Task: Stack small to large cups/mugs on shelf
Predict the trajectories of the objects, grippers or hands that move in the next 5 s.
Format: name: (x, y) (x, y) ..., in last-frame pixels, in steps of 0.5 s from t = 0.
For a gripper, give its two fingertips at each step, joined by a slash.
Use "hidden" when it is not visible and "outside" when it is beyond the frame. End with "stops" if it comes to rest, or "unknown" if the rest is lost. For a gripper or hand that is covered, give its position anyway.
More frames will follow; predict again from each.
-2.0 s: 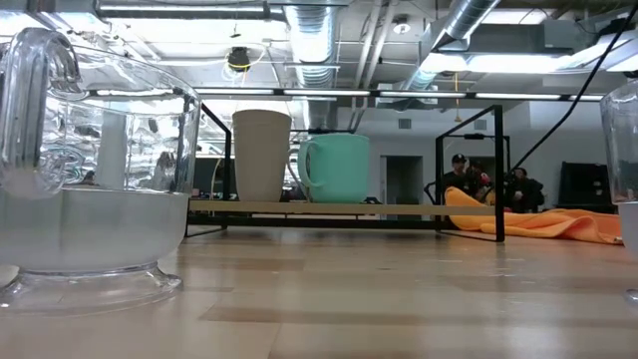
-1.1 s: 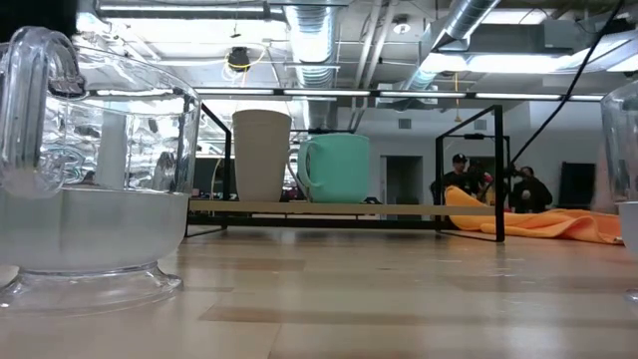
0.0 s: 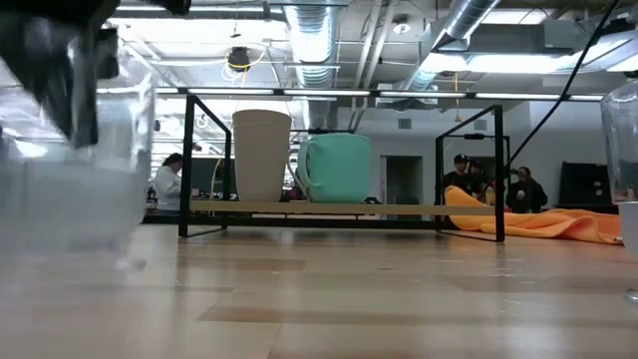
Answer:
small clear glass mug: (64, 162) hidden hidden hidden hidden hidden hidden hidden (429, 25) (419, 110) (413, 142)
robot's left gripper: (83, 147)/(83, 147) outside outside outside outside outside outside outside outside outside outside
robot's right gripper: outside outside outside outside outside outside outside outside outside (383, 77)/(384, 78) (368, 133)/(370, 134)

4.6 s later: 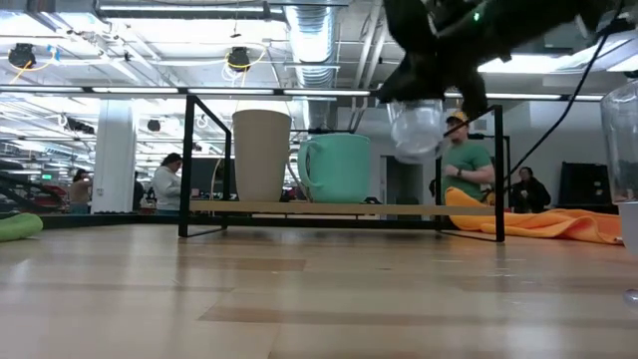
small clear glass mug: (417, 127) (412, 145) (408, 164) (406, 177) (408, 176) (410, 175) (414, 175) (418, 175) (420, 175) (417, 176) (410, 179)
robot's right gripper: (380, 96)/(382, 97) (367, 140)/(368, 141) (363, 151)/(367, 154) (367, 160)/(373, 162) (369, 152)/(387, 159) (385, 142)/(400, 155) (411, 150)/(428, 163) (411, 113)/(421, 124) (445, 138)/(445, 138) (429, 172)/(429, 172) (415, 173)/(415, 173)

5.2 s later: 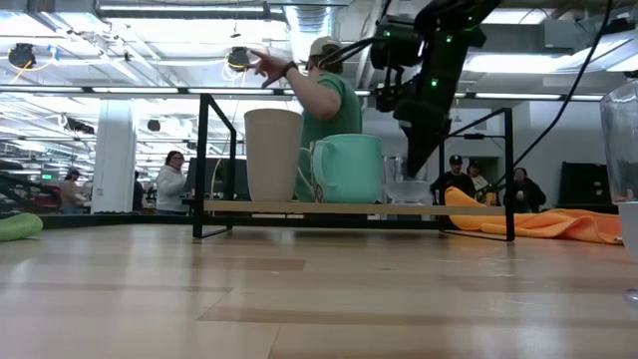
small clear glass mug: (628, 179) (628, 179) (628, 179) (628, 179) (629, 167) (575, 101) (457, 57) (427, 120) (431, 164) (425, 173) (421, 174)
robot's right gripper: (412, 174)/(412, 174) (407, 136)/(408, 136) outside outside outside outside outside (456, 111)/(459, 111) (459, 160)/(462, 160) (448, 162)/(451, 162) (441, 159)/(445, 159)

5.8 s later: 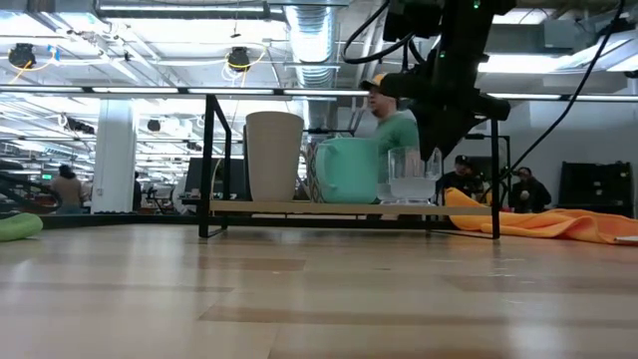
robot's left gripper: outside outside outside outside outside outside outside (137, 19)/outside (138, 65)/(106, 34) stops
robot's right gripper: (424, 160)/(437, 162) (422, 130)/(443, 137) outside outside outside outside outside (534, 40)/(519, 60) (517, 73)/(507, 88) stops

